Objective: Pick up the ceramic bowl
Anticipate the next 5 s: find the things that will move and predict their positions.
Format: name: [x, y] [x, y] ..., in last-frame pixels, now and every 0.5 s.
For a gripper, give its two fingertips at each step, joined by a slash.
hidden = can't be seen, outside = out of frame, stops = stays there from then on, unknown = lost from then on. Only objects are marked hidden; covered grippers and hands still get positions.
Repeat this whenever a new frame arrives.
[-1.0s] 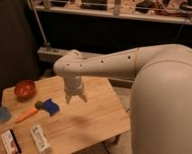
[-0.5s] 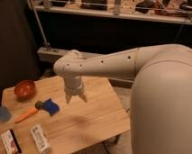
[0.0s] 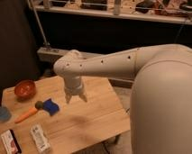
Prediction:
robot's right gripper: [67, 101]/[86, 99] [67, 101]/[86, 99] [67, 101]/[86, 99] [67, 101]/[86, 99] [65, 98]/[84, 95] [57, 90]/[75, 85] [38, 83]/[55, 75] [25, 82]/[41, 71] [20, 84]/[34, 72] [14, 88]/[26, 76] [11, 91]/[22, 79]

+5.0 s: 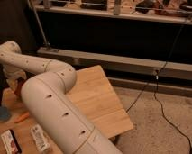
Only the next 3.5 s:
red ceramic bowl: [25, 90] [25, 90] [26, 90] [28, 91] [30, 92] [33, 79] [40, 71] [42, 75]
robot's right gripper: [11, 91]/[22, 79] [12, 97]/[24, 86] [13, 100]/[24, 88] [16, 102]/[27, 91] [20, 98]/[25, 94] [23, 79]/[24, 78] [29, 76]/[31, 75] [30, 79]/[31, 78]

